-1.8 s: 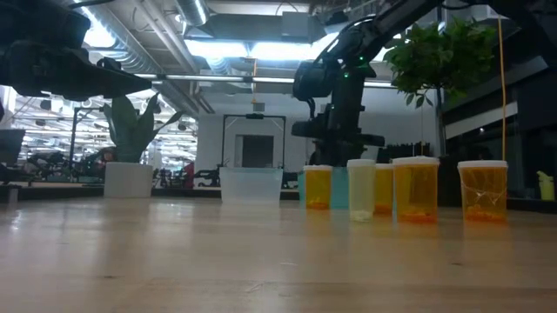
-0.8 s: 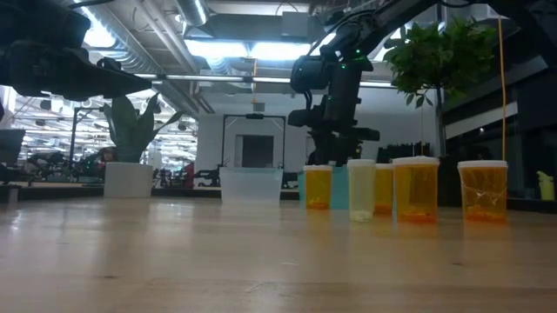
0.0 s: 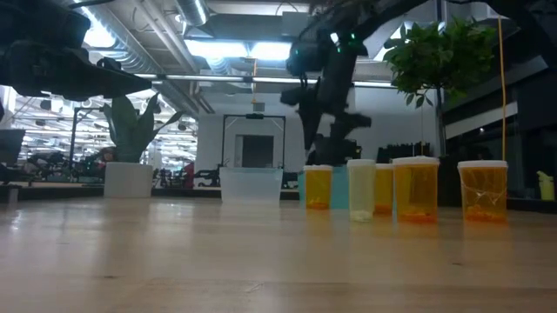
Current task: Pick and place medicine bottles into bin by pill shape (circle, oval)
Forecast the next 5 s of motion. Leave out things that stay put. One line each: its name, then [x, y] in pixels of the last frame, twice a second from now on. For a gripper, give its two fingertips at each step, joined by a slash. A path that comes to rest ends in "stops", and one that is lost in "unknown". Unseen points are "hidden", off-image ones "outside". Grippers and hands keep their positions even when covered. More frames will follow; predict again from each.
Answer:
pale translucent pill bottle: [361, 190] [361, 190] [361, 190] [361, 190] [361, 190] [361, 190] [361, 190] [361, 190] [360, 190] [360, 190] [358, 160]
robot's right gripper: [308, 147]/[328, 154] [328, 80]/[345, 86] [356, 89]/[368, 90] [400, 78]/[412, 85] [362, 30]/[375, 57] [338, 78]/[360, 91] [342, 142]/[364, 148] [344, 167]/[366, 171] [342, 177]/[365, 182] [349, 180]/[363, 182] [331, 89]/[341, 91]

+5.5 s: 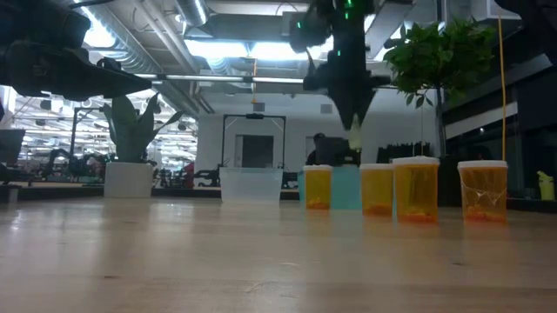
pale translucent pill bottle: [355, 131] [349, 170] [350, 182] stops
robot's left gripper: [151, 85]/[138, 85] [151, 85]/[138, 85] [151, 85]/[138, 85] [151, 85]/[138, 85] [151, 85]/[138, 85] [151, 85]/[138, 85] [151, 85]/[138, 85] [151, 85]/[138, 85] [151, 85]/[138, 85] [151, 80]/[140, 70] [157, 74]/[152, 61]
robot's right gripper: [349, 129]/[357, 128] [350, 171]/[359, 171] [350, 178]/[362, 179] [347, 162]/[359, 163] [359, 98]/[371, 99] [397, 64]/[401, 65] [489, 87]/[494, 91] [449, 90]/[448, 96] [417, 82]/[416, 85] stops

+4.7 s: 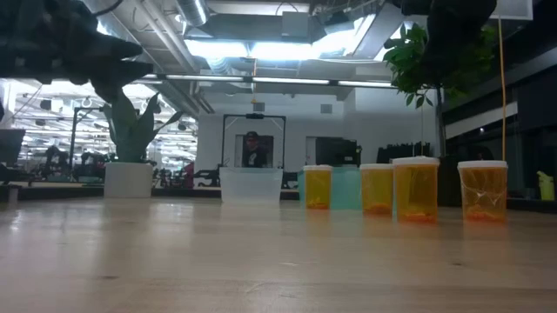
large amber pill bottle with white cap: [416, 190] [416, 190] [416, 190] [416, 190] [416, 190] [416, 190] [416, 190] [414, 190] [393, 189] [336, 188] [301, 187]
amber pill bottle with white cap: [483, 190] [483, 190] [483, 190] [483, 190] [472, 190] [413, 189] [347, 189] [347, 189] [347, 189] [343, 188] [337, 188]
robot's left gripper: [154, 68]/[144, 53] [157, 75]/[152, 62] [157, 71]/[152, 59] [157, 71]/[152, 59] [157, 72]/[152, 59] [157, 74]/[152, 61] [157, 76]/[152, 65] [156, 81]/[152, 69] stops
robot's right gripper: [415, 80]/[415, 84] [412, 79]/[413, 84] [440, 82]/[440, 90] [541, 141]/[541, 146] [516, 189]/[518, 193] [429, 191]/[434, 192] [390, 192]/[395, 193] [466, 193]/[460, 196] [410, 190]/[411, 192] [342, 188]/[349, 185] [316, 154]/[321, 153]

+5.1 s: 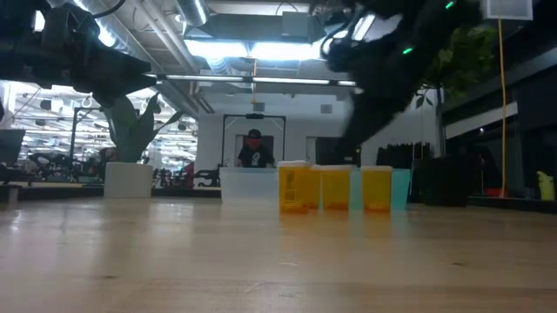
amber pill bottle with white cap: [307, 187] [307, 187] [307, 187] [295, 187] [283, 186] [280, 186] [279, 186] [271, 186] [257, 186] stops
amber pill bottle with white cap: [377, 189] [377, 189] [377, 189] [357, 188] [337, 188] [332, 188] [331, 188] [313, 187] [282, 186] stops
large amber pill bottle with white cap: [294, 187] [294, 187] [294, 187] [294, 187] [294, 187] [294, 187] [294, 187] [290, 187] [275, 186] stops
amber pill bottle with white cap: [336, 188] [336, 188] [336, 188] [322, 187] [309, 187] [306, 187] [305, 187] [302, 187] hidden hidden hidden
robot's left gripper: [156, 82]/[152, 70] [156, 82]/[152, 70] [156, 82]/[152, 70] [156, 82]/[152, 70] [156, 82]/[152, 70] [155, 90]/[151, 78] [157, 77]/[152, 65] [157, 70]/[151, 57] [157, 71]/[151, 58] [157, 70]/[152, 56] [157, 73]/[156, 61]
robot's right gripper: [339, 152]/[342, 151] [473, 171]/[470, 166] [407, 190]/[409, 184] [349, 168]/[351, 166] [365, 179]/[366, 178] [393, 192]/[393, 192] [374, 188]/[376, 187] [317, 200]/[321, 197] [298, 188]/[302, 184] [380, 118]/[382, 121] [461, 69]/[463, 70]

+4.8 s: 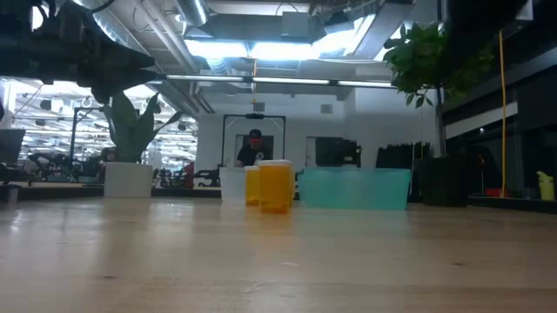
robot's left gripper: [157, 76]/[156, 64] [157, 73]/[156, 61] [157, 73]/[156, 61] [157, 74]/[156, 62] [157, 74]/[156, 61] [157, 76]/[156, 64] [160, 65]/[154, 48] [219, 80]/[218, 68] [243, 116]/[251, 110] [282, 93]/[291, 79] [254, 122]/[266, 105]
robot's right gripper: [434, 77]/[435, 80] [477, 100]/[480, 99] outside/[368, 14] outside [430, 39]/[422, 52] [441, 51]/[433, 61] [442, 81]/[438, 88] stops

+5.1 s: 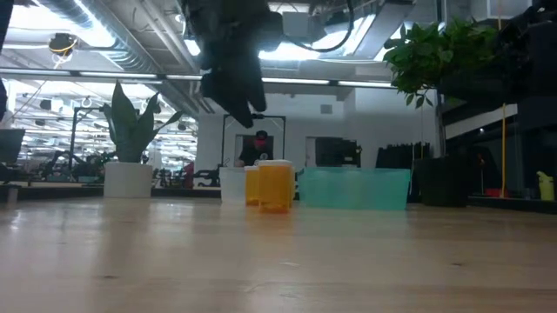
large amber pill bottle with white cap: [274, 186] [274, 186] [277, 186] [278, 186] [280, 186] [281, 186] [277, 139] [261, 128] [251, 157] hidden hidden
robot's left gripper: [249, 125]/[260, 110] [242, 177]/[254, 173] [259, 172]/[277, 171] [266, 188]/[287, 189] [274, 175]/[295, 174] [275, 174]/[288, 173] [273, 138]/[286, 133] [270, 103]/[282, 100] [247, 151]/[259, 151] [253, 170]/[265, 170] [256, 165]/[272, 165]

